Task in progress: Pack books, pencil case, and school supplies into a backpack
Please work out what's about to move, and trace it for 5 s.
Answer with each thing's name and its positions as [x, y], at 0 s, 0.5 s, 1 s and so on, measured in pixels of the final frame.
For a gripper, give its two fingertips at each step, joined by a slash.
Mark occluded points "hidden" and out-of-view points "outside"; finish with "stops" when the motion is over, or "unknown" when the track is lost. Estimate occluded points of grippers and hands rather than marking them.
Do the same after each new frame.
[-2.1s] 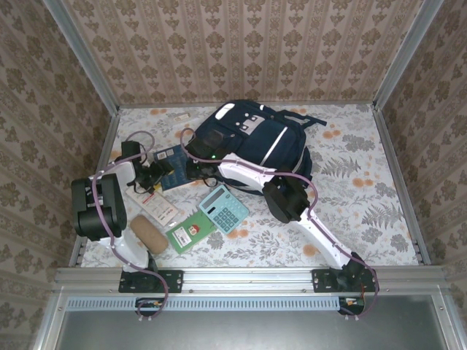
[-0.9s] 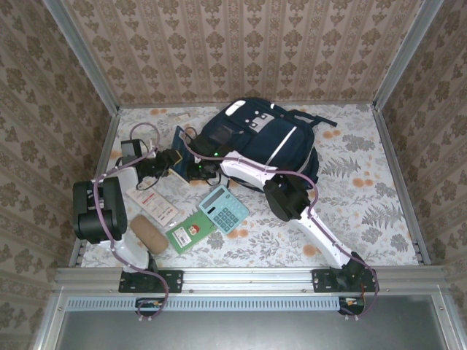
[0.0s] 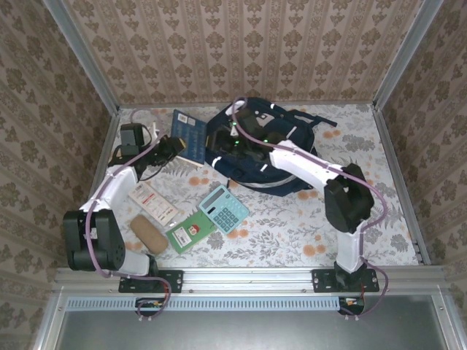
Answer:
dark blue book: [188, 138] [223, 128] [234, 128] [279, 131] [331, 150] [344, 159] [329, 155] [314, 152] hidden hidden hidden
left gripper: [185, 143]/[182, 147] [216, 135]/[214, 139] [226, 136]/[223, 140] [250, 129]/[251, 138] [289, 151]/[287, 160] [306, 163]/[302, 173] [298, 148]/[294, 157] [289, 134]/[286, 141] [286, 128]/[284, 135] [287, 128]/[284, 135] [282, 128]/[280, 135]
right gripper: [207, 137]/[208, 149] [230, 133]/[242, 149] [241, 131]/[244, 136] [287, 135]/[290, 140] [329, 157]/[331, 162] [339, 167]/[342, 172] [329, 161]/[332, 166] [318, 155]/[321, 159] [302, 150]/[305, 154] [285, 146]/[289, 152] [283, 147]/[290, 157]

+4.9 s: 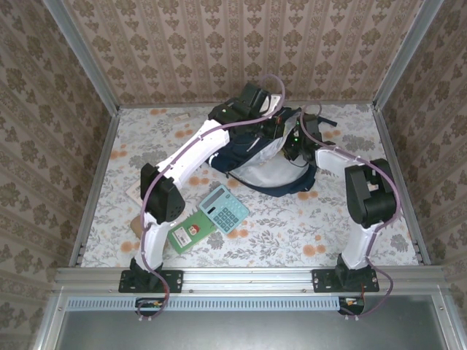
dark blue book: hidden [285, 138] [284, 141] [269, 141] [263, 139] [263, 138] [261, 137] [260, 136] [257, 136] [253, 137] [252, 137]
navy backpack: [262, 147] [261, 147] [259, 147] [253, 145] [250, 144] [249, 143] [247, 142] [246, 141] [243, 141] stops
green booklet: [191, 231] [191, 231] [191, 231] [191, 231] [191, 230] [196, 229] [208, 229] [217, 228] [209, 230] [201, 230] [200, 230]
light blue calculator: [224, 209] [224, 209] [224, 209] [224, 209] [224, 208] [228, 205] [236, 201] [242, 198] [229, 194] [221, 192] [219, 194]
left gripper: [283, 128]/[281, 135] [279, 128]/[278, 136] [275, 132]/[273, 139] [264, 126]/[263, 133] [258, 124]/[258, 131] [258, 124]/[257, 131] [256, 123]/[255, 130] [255, 122]/[254, 129] [251, 124]/[251, 131] [247, 124]/[246, 131] [245, 126]/[245, 132]
right gripper: [282, 148]/[287, 157] [290, 141]/[303, 156] [268, 172]/[272, 185] [230, 206]/[234, 219] [201, 222]/[207, 235] [202, 222]/[207, 234] [214, 221]/[218, 232] [223, 220]/[227, 230] [203, 218]/[207, 228] [184, 221]/[190, 232] [183, 236]/[190, 247]

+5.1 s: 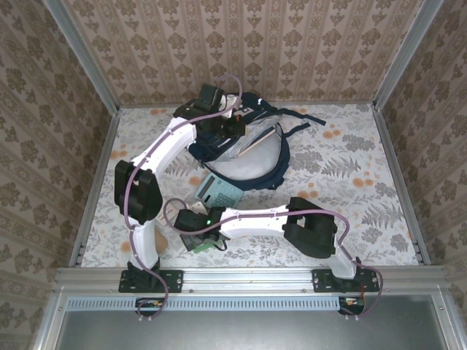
dark blue book: [252, 137] [250, 138] [250, 138] [249, 137] [248, 135] stops
green booklet: [200, 230] [199, 232] [199, 231] [202, 222] [221, 197] [249, 165] [247, 161] [246, 157] [246, 157] [246, 157] [237, 154]
left gripper: [245, 126]/[244, 133] [244, 128]/[243, 135] [244, 128]/[243, 134] [243, 127]/[242, 133] [242, 122]/[241, 128] [241, 114]/[240, 121] [240, 113]/[239, 120] [239, 112]/[239, 119] [240, 113]/[239, 120] stops
right gripper: [183, 239]/[190, 250] [182, 243]/[188, 254] [184, 246]/[189, 254] [191, 241]/[196, 248] [212, 216]/[216, 223] [240, 181]/[244, 188] [241, 166]/[244, 175] [242, 151]/[244, 161] [240, 164]/[246, 172] [242, 167]/[248, 174] [239, 157]/[246, 164]

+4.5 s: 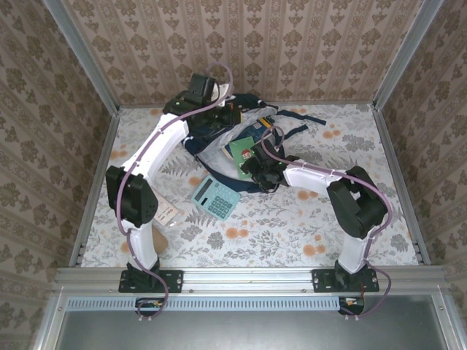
green booklet: [246, 157] [237, 154] [229, 150] [225, 148] [225, 146] [234, 140] [248, 129] hidden hidden [252, 128] [252, 128]
left gripper: [241, 114]/[240, 120] [243, 115]/[242, 122] [244, 117]/[244, 123] [245, 117]/[244, 124] stops
right gripper: [242, 167]/[248, 174] [239, 157]/[246, 164] [237, 146]/[244, 154] [234, 148]/[242, 157] [234, 150]/[244, 161] [242, 146]/[249, 156] [253, 140]/[258, 149] [252, 133]/[256, 143] [247, 139]/[254, 151] [236, 168]/[239, 178] [222, 192]/[225, 203]

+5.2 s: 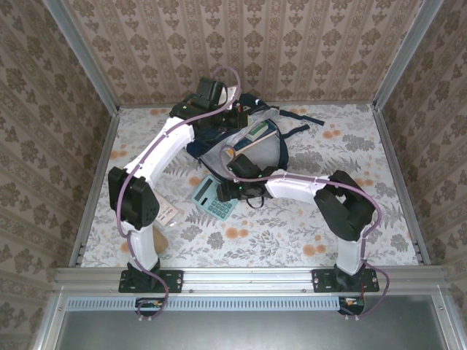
light blue calculator: [216, 198] [218, 205] [214, 208] [211, 209] [211, 209] [213, 208] [224, 201] [235, 196] hidden [253, 208] [253, 208]
right gripper: [217, 190]/[221, 201] [217, 190]/[221, 201] [213, 194]/[217, 205] [202, 203]/[209, 213] [187, 216]/[197, 226] [185, 218]/[196, 227] [194, 206]/[203, 215] [209, 198]/[216, 207] [222, 194]/[226, 203] [213, 206]/[220, 216] [230, 197]/[233, 207]

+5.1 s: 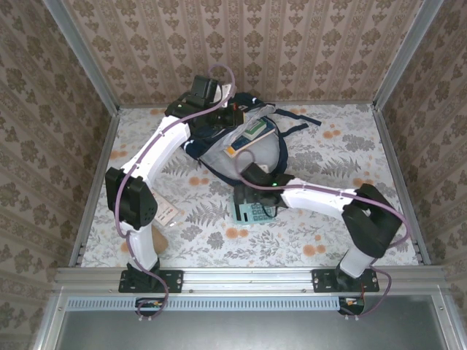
light blue calculator: [252, 208] [252, 208] [231, 215] [228, 217] [228, 217] [224, 217] [219, 216] [217, 216] [216, 215] [215, 215] [214, 211]
left gripper: [244, 115]/[243, 122] [244, 115]/[243, 122] [242, 114]/[241, 121] [242, 114]/[241, 121] [242, 114]/[241, 121] [241, 117]/[240, 123] [240, 119]/[239, 126] [239, 120]/[238, 127] stops
right gripper: [234, 194]/[237, 204] [248, 192]/[249, 202] [210, 187]/[213, 197] [218, 194]/[221, 204] [220, 208]/[223, 218] [227, 212]/[232, 223] [234, 217]/[242, 228] [236, 220]/[247, 231] [233, 220]/[243, 232] [230, 221]/[240, 232] [231, 218]/[239, 227]

